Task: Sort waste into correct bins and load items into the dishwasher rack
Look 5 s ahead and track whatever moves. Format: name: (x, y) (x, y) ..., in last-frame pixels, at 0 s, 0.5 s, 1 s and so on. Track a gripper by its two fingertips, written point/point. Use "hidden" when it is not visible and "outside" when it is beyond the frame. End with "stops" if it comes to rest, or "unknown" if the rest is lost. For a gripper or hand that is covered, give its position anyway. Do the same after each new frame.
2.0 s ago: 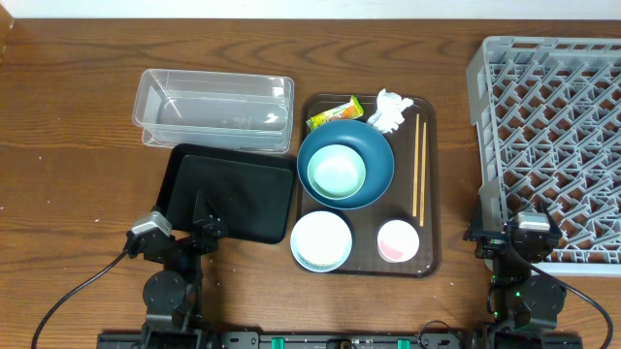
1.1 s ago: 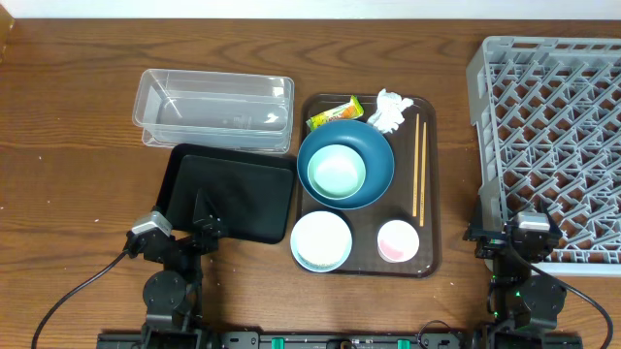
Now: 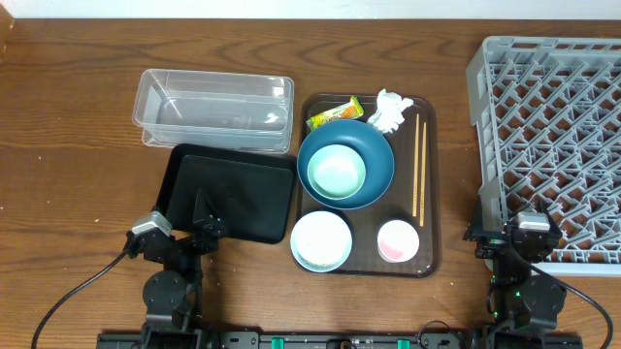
pink cup: (398, 240) (398, 240) (398, 240) (398, 240) (398, 240) (398, 240) (395, 234) (382, 211) (348, 138) (364, 155) (376, 143)
robot's left gripper: (157, 207)/(201, 191) (154, 203)/(198, 187) (188, 185)/(233, 182) (229, 146)/(270, 139) (311, 190)/(354, 205) (362, 220)/(393, 242) (378, 235)/(385, 241) (372, 182)/(373, 183) (329, 135)/(330, 135) (348, 151)/(349, 151) (344, 148)/(352, 148)
robot's right gripper: (479, 197)/(536, 201) (462, 197)/(510, 197) (442, 213)/(484, 205) (462, 191)/(513, 193) (461, 179)/(511, 180) (462, 180)/(511, 187) (460, 180)/(508, 189) (460, 183)/(497, 189) (417, 183)/(437, 150) (360, 181)/(377, 151) (374, 172)/(389, 154)

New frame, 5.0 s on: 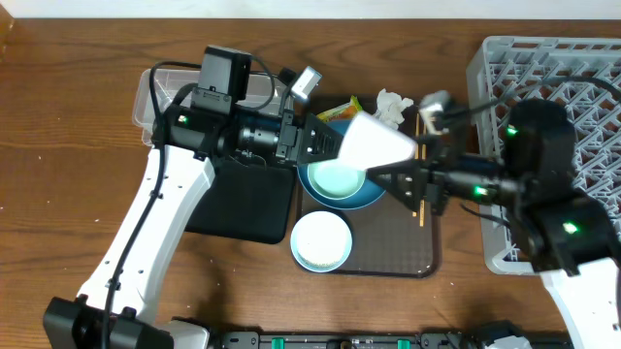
pink cup: (376, 143) (524, 197) hidden (535, 241) (532, 245) (532, 245) hidden hidden hidden hidden hidden
robot's left gripper: (344, 148)/(352, 148) (319, 132)/(330, 128) (318, 131)/(330, 128) (318, 132)/(330, 128) (290, 147)/(316, 142) (258, 153)/(297, 156) (217, 142)/(265, 140) (206, 140)/(256, 137) stops
robot's right gripper: (374, 172)/(389, 154) (510, 217)/(542, 232) (537, 235)/(568, 257) (524, 225)/(565, 253) (501, 195)/(541, 216) (444, 167)/(472, 169) (365, 158)/(387, 156) (362, 181)/(364, 181) (402, 152)/(402, 152) outside outside

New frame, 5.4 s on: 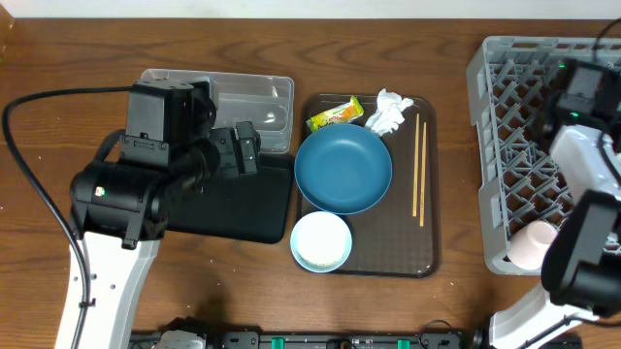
dark blue plate: (343, 168) (343, 168) (343, 168) (343, 168) (345, 168) (361, 152) (465, 104) hidden hidden (584, 153) (584, 154)
robot's right gripper: outside (573, 120)/(607, 117) (471, 112)/(513, 104) (380, 164)/(409, 167) (391, 169)/(404, 174) (394, 176)/(394, 176) (508, 122)/(508, 122) outside outside outside outside

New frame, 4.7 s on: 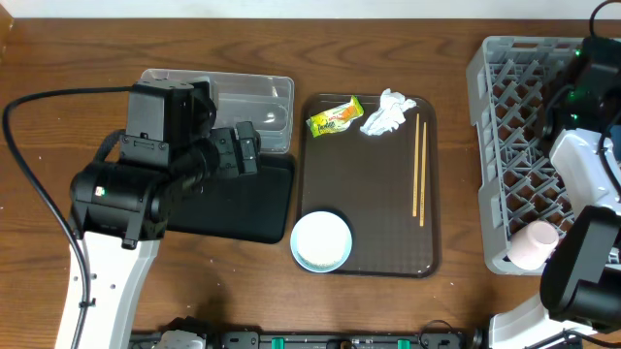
wooden chopstick: (415, 165) (415, 165) (415, 165) (415, 165) (415, 165) (415, 165) (414, 165) (427, 159) (466, 142) (505, 125) (507, 147)
wooden chopstick: (423, 174) (423, 174) (423, 174) (423, 174) (423, 174) (423, 174) (423, 174) (422, 177) (420, 182) (418, 187) (417, 188)
robot's right gripper: outside outside outside outside (566, 108)/(615, 93) (413, 156)/(433, 156) (407, 158)/(421, 162) (412, 174)/(412, 174) (424, 150)/(424, 150) (508, 132)/(508, 132) (506, 143)/(515, 143)

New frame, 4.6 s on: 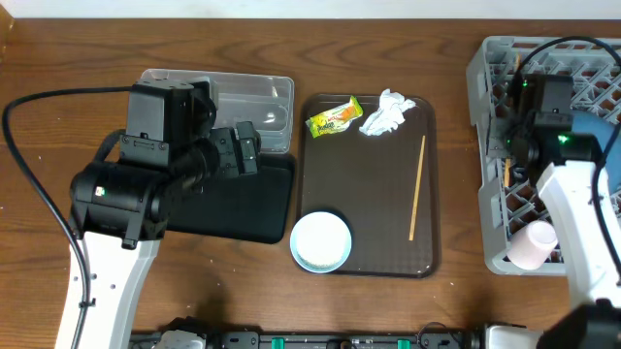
wooden chopstick: (512, 121) (506, 153) (503, 173) hidden hidden (503, 173) hidden hidden (503, 173) stops
wooden chopstick: (417, 188) (417, 188) (417, 188) (415, 187) (454, 158) (529, 112) hidden hidden hidden hidden hidden
robot's left gripper: (205, 141)/(257, 137) (205, 141)/(257, 137) (205, 141)/(257, 137) (205, 141)/(257, 137) (205, 141)/(257, 137) (205, 141)/(257, 137) (205, 141)/(257, 137) (207, 142)/(259, 138) (234, 173)/(282, 175) (264, 200)/(304, 212) (324, 216)/(355, 238)
robot's right gripper: (509, 134)/(509, 134) (497, 142)/(519, 142) (412, 165)/(433, 166) (412, 190)/(414, 191) (439, 141)/(439, 141) (520, 128)/(521, 128) (495, 121)/(520, 121) (427, 159)/(448, 156) (418, 169)/(438, 170) (420, 160)/(439, 162) (447, 151)/(471, 159)

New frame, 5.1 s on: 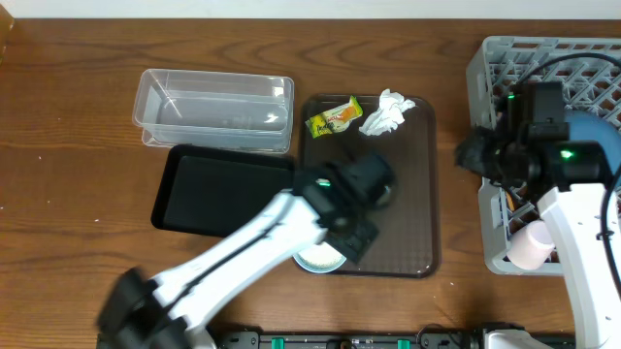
light blue bowl: (321, 241) (326, 243) (334, 232) (330, 233) (294, 186) (264, 175) (250, 176) (245, 174) (246, 177) (264, 182) (283, 186)
white rice: (321, 239) (326, 242) (334, 232) (330, 233) hidden (234, 212) stops
robot's left gripper: (336, 225)/(362, 247) (354, 245)/(366, 255) (359, 249)/(360, 250) (356, 248)/(357, 249) (324, 174)/(325, 174) (264, 167)/(264, 167) (240, 168)/(240, 168) (240, 167)/(240, 167) (239, 172)/(239, 171) (239, 167)/(239, 167) (271, 178)/(271, 178)
robot's right gripper: (458, 149)/(482, 159) (467, 154)/(491, 166) (466, 154)/(491, 166) (468, 155)/(493, 167) stops

